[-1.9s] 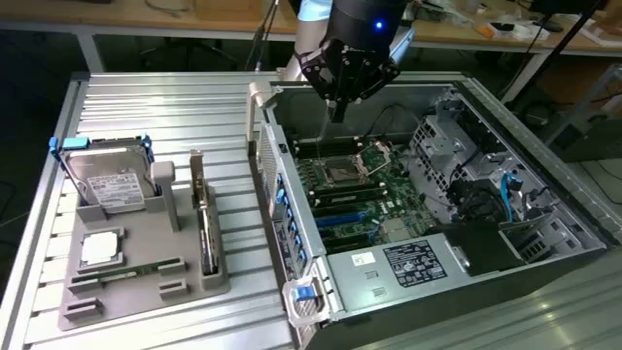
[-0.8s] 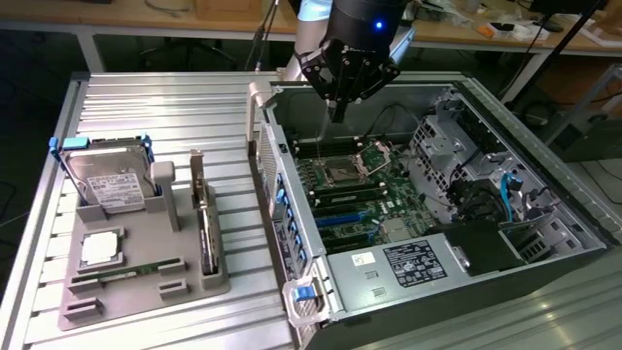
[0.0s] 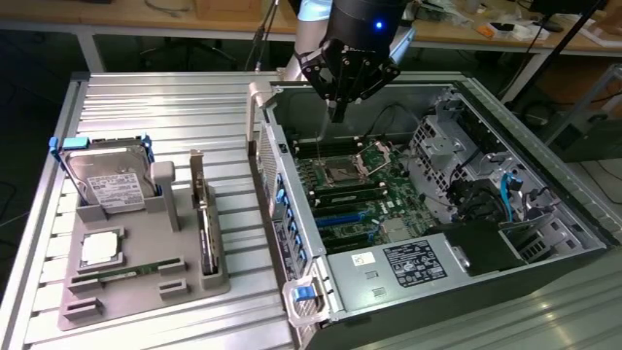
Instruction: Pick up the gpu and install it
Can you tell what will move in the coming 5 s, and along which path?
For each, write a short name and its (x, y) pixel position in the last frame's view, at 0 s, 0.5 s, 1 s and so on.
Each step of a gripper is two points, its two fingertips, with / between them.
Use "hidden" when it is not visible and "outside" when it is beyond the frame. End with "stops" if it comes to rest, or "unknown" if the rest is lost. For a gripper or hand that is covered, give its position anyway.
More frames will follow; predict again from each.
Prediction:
gripper: (335, 117)/(335, 117) (333, 117)/(332, 117) (330, 118)/(330, 118) (328, 118)/(327, 118) (325, 118)/(325, 118) (323, 118)/(323, 118) (321, 118)/(321, 118) (320, 118)/(319, 118) (318, 118)/(318, 118) (317, 118)/(316, 118) (313, 119)/(313, 119)

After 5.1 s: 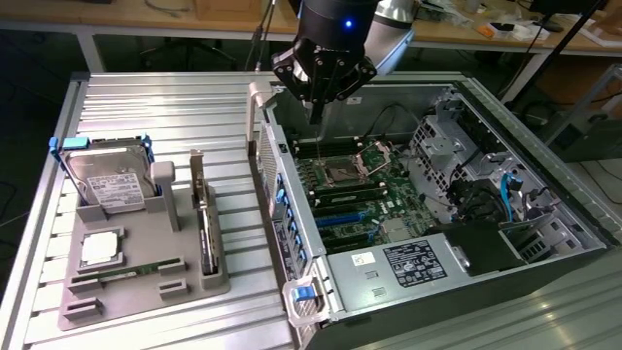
gripper: (313, 119)/(312, 119) (310, 119)/(309, 119) (307, 119)/(307, 119) (305, 119)/(304, 119) (302, 119)/(302, 119) (300, 120)/(300, 120) (297, 120)/(297, 120) (294, 120)/(294, 120) (292, 120)/(291, 120) (288, 120)/(288, 120) (285, 121)/(285, 121)

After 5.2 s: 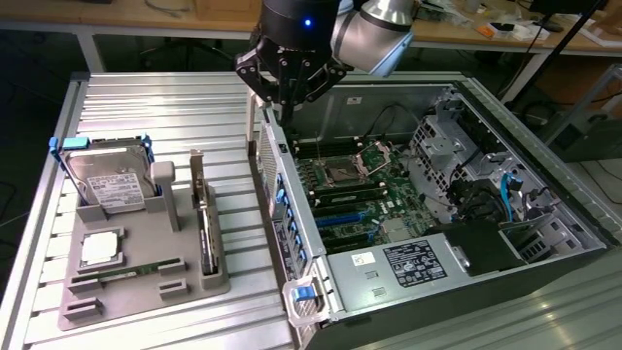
gripper: (284, 121)/(284, 121) (282, 121)/(281, 121) (279, 121)/(278, 121) (274, 122)/(274, 122) (270, 122)/(269, 122) (265, 122)/(264, 122) (261, 123)/(260, 123) (256, 123)/(256, 123) (251, 124)/(250, 124) (245, 124)/(244, 124) (238, 125)/(238, 125)

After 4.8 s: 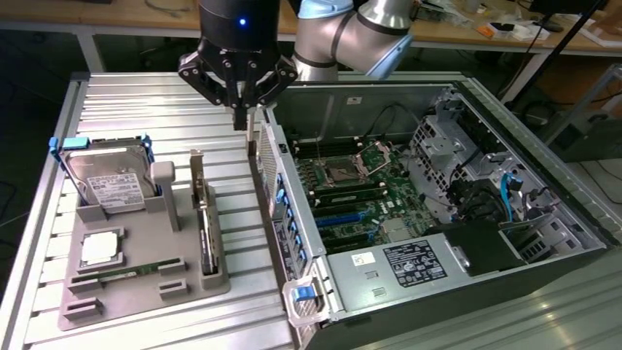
gripper: (241, 125)/(240, 125) (235, 125)/(234, 125) (229, 126)/(228, 126) (221, 128)/(221, 128) (216, 129)/(215, 129) (210, 131)/(209, 131) (204, 132)/(204, 132) (204, 132)/(204, 132) (204, 132)/(204, 132) (204, 132)/(203, 132) (215, 132)/(193, 132)

